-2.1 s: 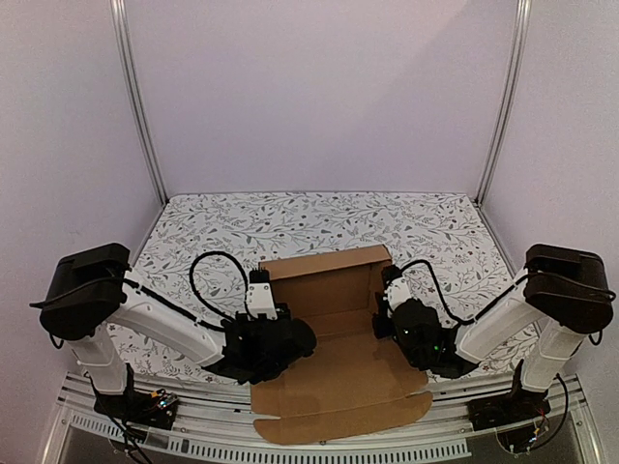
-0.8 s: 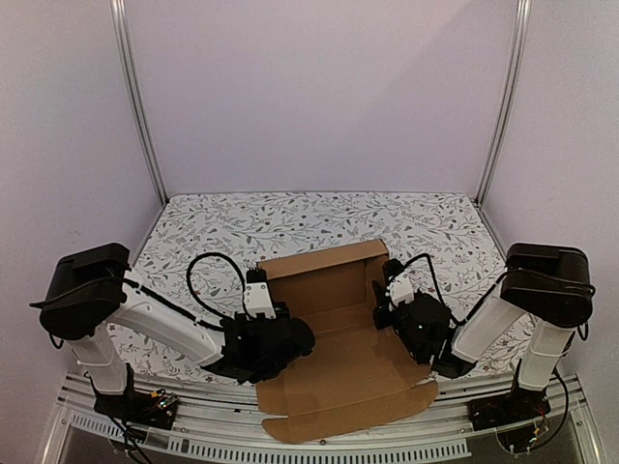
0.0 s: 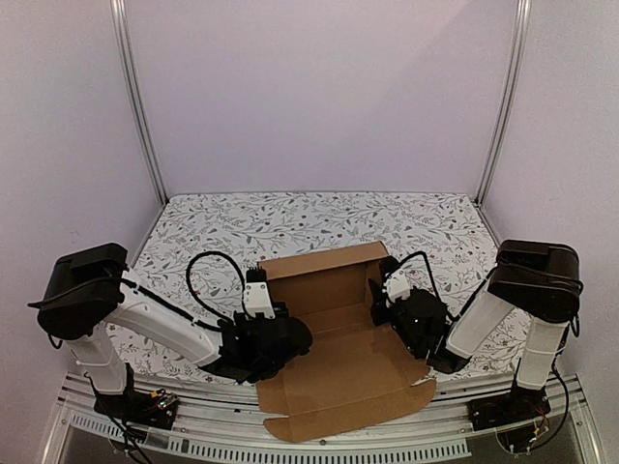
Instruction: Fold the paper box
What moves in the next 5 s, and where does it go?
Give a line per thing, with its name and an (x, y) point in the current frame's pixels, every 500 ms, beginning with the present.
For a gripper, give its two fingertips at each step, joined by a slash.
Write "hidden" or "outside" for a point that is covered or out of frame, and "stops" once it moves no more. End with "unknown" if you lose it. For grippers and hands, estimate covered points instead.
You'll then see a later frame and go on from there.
brown cardboard box: (338, 341) (338, 340) (333, 339) (330, 339) (330, 341) (329, 349) stops
robot's left gripper: (264, 292)/(265, 292) (262, 293)/(266, 293) (253, 297)/(285, 298) (230, 294)/(275, 299) (216, 260)/(250, 270) (277, 216)/(280, 217) (324, 226)/(324, 226) (335, 242)/(335, 242) (338, 249)/(338, 249) stops
robot's right gripper: (369, 281)/(378, 277) (375, 276)/(376, 276) (371, 270)/(372, 270) (362, 266)/(362, 266) (350, 266)/(350, 266) (331, 274)/(331, 273) (331, 275)/(331, 275) (330, 276)/(331, 275) (331, 283)/(337, 279) (331, 278)/(335, 275) (329, 275)/(335, 271)

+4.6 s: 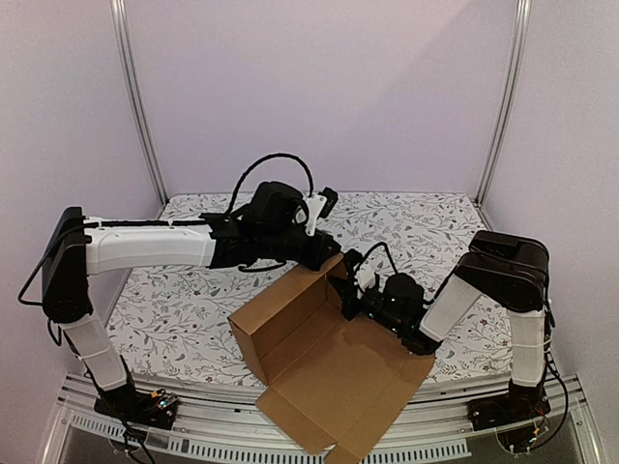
robot's left gripper: (337, 249)/(337, 249) (337, 249)/(337, 249) (337, 249)/(337, 249) (337, 250)/(337, 250) (337, 249)/(337, 249) (316, 237)/(333, 245) (280, 233)/(280, 233) (308, 276)/(308, 276) (321, 271)/(321, 271) (325, 269)/(325, 269) (325, 268)/(325, 268)

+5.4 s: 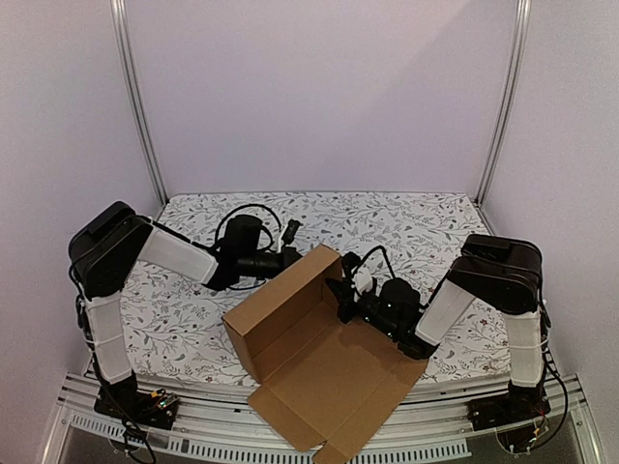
brown cardboard box: (322, 350) (324, 351) (338, 343) (395, 336) (397, 329) (397, 324) (390, 323) (389, 323) (389, 323) (389, 321) (395, 297)
robot's left gripper: (319, 270)/(319, 270) (287, 256)/(287, 256) (252, 245)/(253, 245) (241, 254)/(242, 254) (243, 262)/(244, 261) (240, 264)/(242, 264) (240, 264)/(246, 264) (277, 256)/(291, 263) (315, 266)/(327, 281) (320, 288)/(327, 301) (321, 293)/(321, 294)
robot's right gripper: (328, 279)/(329, 278) (327, 277)/(328, 277) (322, 265)/(322, 264) (341, 269)/(341, 269) (352, 287)/(352, 286) (338, 295)/(336, 288) (335, 290)/(331, 273) (354, 260)/(357, 236) (407, 241)/(419, 214) (414, 256)/(427, 229) (410, 256)/(423, 230)

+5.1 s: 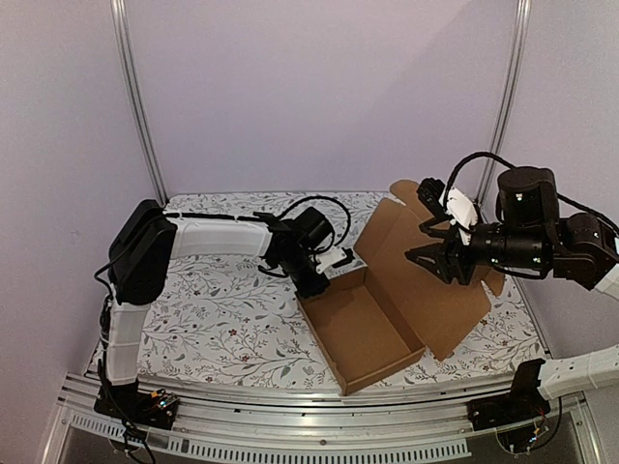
brown cardboard box: (398, 288) (359, 268) (332, 257) (327, 255) (329, 257) (330, 257) (328, 260) (325, 263) (322, 267) stops
robot's left gripper: (319, 291)/(320, 291) (287, 292)/(287, 293) (263, 303)/(264, 303) (263, 306)/(264, 306) (264, 307)/(265, 308) (265, 308)/(266, 308) (259, 305)/(273, 308) (240, 272)/(268, 276) (208, 246)/(235, 250) (227, 218)/(250, 224) (242, 216)/(252, 220)
robot's right gripper: (407, 254)/(420, 229) (392, 243)/(413, 217) (398, 229)/(424, 212) (401, 219)/(422, 214) (397, 212)/(409, 210) (397, 210)/(398, 210) (397, 214)/(397, 214) (394, 217)/(394, 217) (392, 226)/(392, 226) stops

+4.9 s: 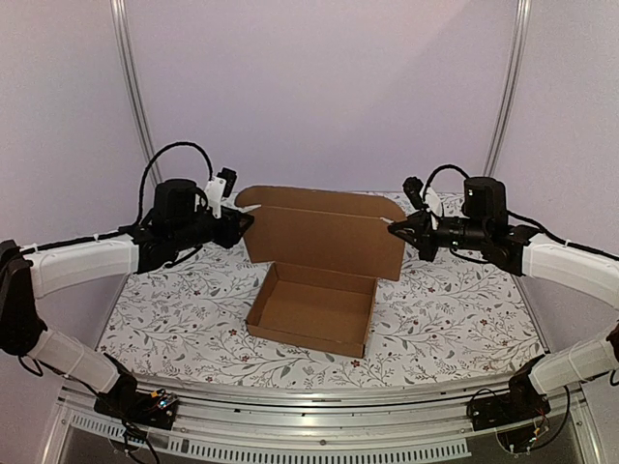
brown cardboard box: (321, 269) (321, 269) (317, 268) (318, 268) (319, 269) (325, 270) (324, 270) (325, 277) (329, 293) (334, 304) (340, 308)
robot's left gripper: (240, 215)/(252, 219) (250, 219)/(251, 220) (247, 224)/(247, 224) (249, 235)/(249, 235) (257, 235)/(257, 235) (267, 238)/(267, 238) (270, 237)/(270, 237) (273, 256)/(273, 256) (274, 286)/(274, 286) (278, 309)/(278, 309) (284, 315)/(284, 315)
robot's right gripper: (390, 228)/(390, 228) (389, 228)/(390, 228) (377, 230)/(377, 230) (382, 221)/(382, 221) (380, 226)/(380, 226) (385, 228)/(386, 228) (383, 229)/(383, 229) (384, 242)/(384, 242) (387, 263)/(387, 263) (394, 280)/(395, 280) (391, 292)/(406, 291)

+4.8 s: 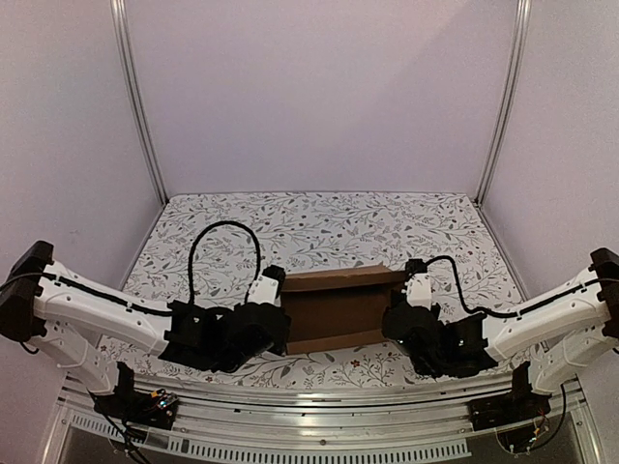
brown cardboard box: (338, 308) (344, 308) (346, 307) (348, 304) (349, 301) (350, 298) (348, 285) stops
robot's left gripper: (282, 314)/(282, 314) (285, 320)/(285, 320) (287, 320)/(287, 320) (290, 321)/(290, 321) (293, 320)/(293, 320) (287, 322)/(304, 327) (287, 325)/(323, 338) (263, 288)/(297, 293) (268, 286)/(296, 286) (282, 275)/(303, 272) (290, 276)/(304, 273)
robot's right gripper: (391, 292)/(401, 292) (399, 293)/(420, 292) (418, 286)/(440, 283) (366, 236)/(388, 230) (337, 238)/(352, 234) (335, 260)/(348, 257) (338, 277)/(349, 275) (338, 281)/(348, 279) (339, 280)/(349, 278) (345, 267)/(360, 263) (395, 253)/(415, 251)

